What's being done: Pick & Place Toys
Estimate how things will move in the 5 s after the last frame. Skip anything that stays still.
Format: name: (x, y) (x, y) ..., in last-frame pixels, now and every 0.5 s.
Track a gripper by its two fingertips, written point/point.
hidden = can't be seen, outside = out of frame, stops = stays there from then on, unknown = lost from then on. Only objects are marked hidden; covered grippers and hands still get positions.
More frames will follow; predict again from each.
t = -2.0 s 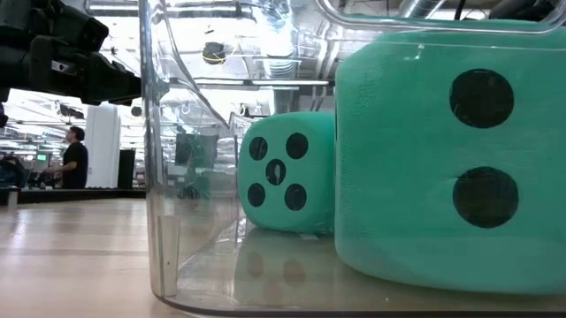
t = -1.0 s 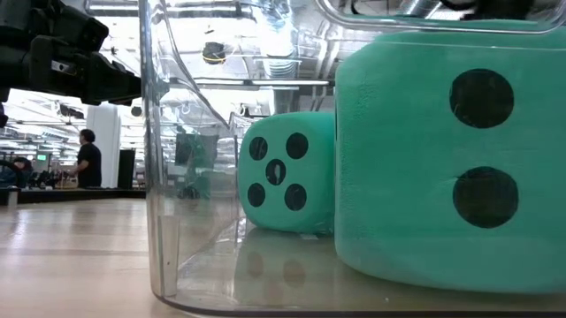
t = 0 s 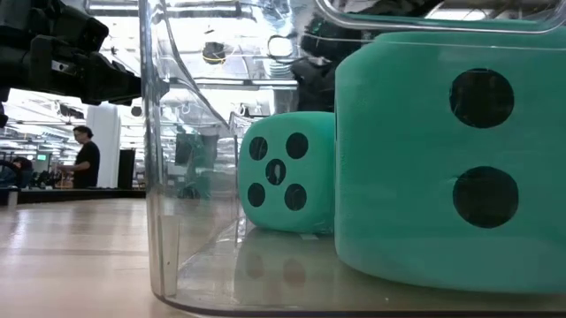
robot's left gripper: (159, 89)/(158, 89) (159, 88)/(158, 88) (159, 86)/(158, 86) (159, 86)/(158, 86) (159, 85)/(158, 84) (159, 84)/(158, 84) (160, 81)/(159, 81) (160, 81)/(159, 80) (161, 67)/(161, 66) (162, 59)/(161, 58) (162, 59)/(161, 58)
robot's right gripper: (292, 132)/(299, 138) (300, 150)/(307, 154) (297, 149)/(305, 153) (292, 143)/(304, 150) (324, 100)/(338, 107) (356, 104)/(373, 107) (374, 88)/(397, 92) (328, 85)/(344, 98) (321, 85)/(332, 100) (344, 93)/(353, 107) (354, 108)/(362, 120)

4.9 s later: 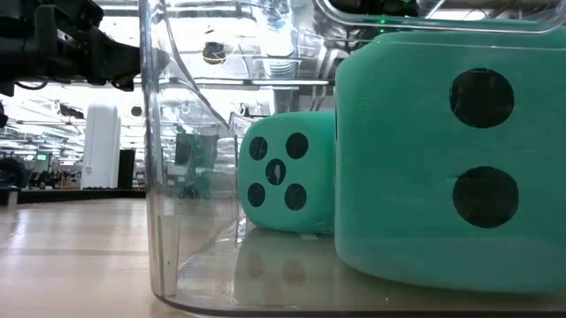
robot's right gripper: (352, 107)/(361, 119) (356, 125)/(366, 130) (364, 142)/(379, 139) (378, 155)/(393, 150) (370, 161)/(384, 159) (370, 174)/(384, 173) (368, 173)/(382, 174) (376, 175)/(391, 174) (374, 175)/(389, 175) (375, 177)/(394, 176) (372, 190)/(398, 192)

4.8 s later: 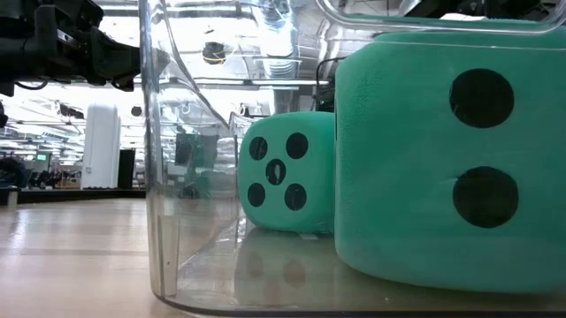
robot's right gripper: (371, 179)/(395, 178) (372, 191)/(398, 192) (375, 192)/(401, 194) (369, 200)/(393, 205) (372, 201)/(382, 203) (375, 175)/(384, 178) (332, 133)/(340, 141) (298, 130)/(308, 138) (301, 134)/(314, 140) (306, 105)/(319, 110) (286, 67)/(293, 66)

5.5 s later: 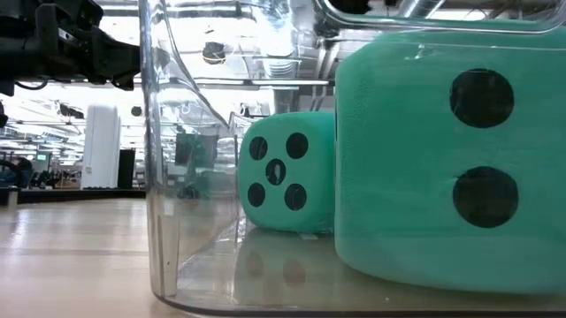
robot's right gripper: (317, 37)/(325, 37) outside outside (550, 31)/outside outside outside outside outside outside outside outside

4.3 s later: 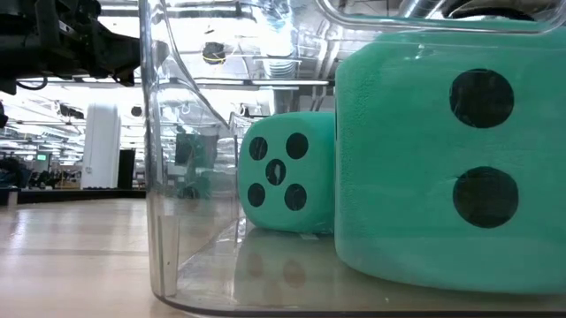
wooden block: hidden hidden hidden hidden hidden (322, 92) (316, 107) hidden hidden hidden hidden
robot's right gripper: outside outside (545, 47)/outside (444, 63)/(472, 61) (374, 93)/(390, 91) (346, 89)/(351, 92) (339, 108)/(337, 110) (347, 130)/(345, 133) (356, 145)/(351, 148) (358, 151)/(353, 154) (357, 150)/(354, 154)

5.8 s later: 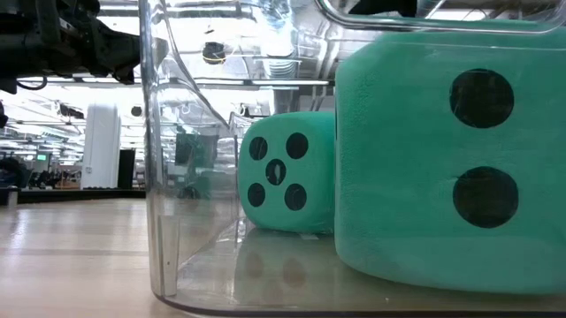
robot's left gripper: (162, 46)/(161, 45) (162, 46)/(161, 45) (162, 46)/(161, 45) (162, 46)/(161, 45) (162, 46)/(161, 45) (162, 46)/(161, 45) (162, 64)/(161, 63) (156, 63)/(155, 63) (143, 44)/(141, 43) stops
robot's right gripper: outside/(347, 12) (371, 8)/(371, 10) (413, 22)/(413, 22) (453, 44)/(453, 44) (462, 60)/(462, 60) (451, 75)/(451, 75) stops

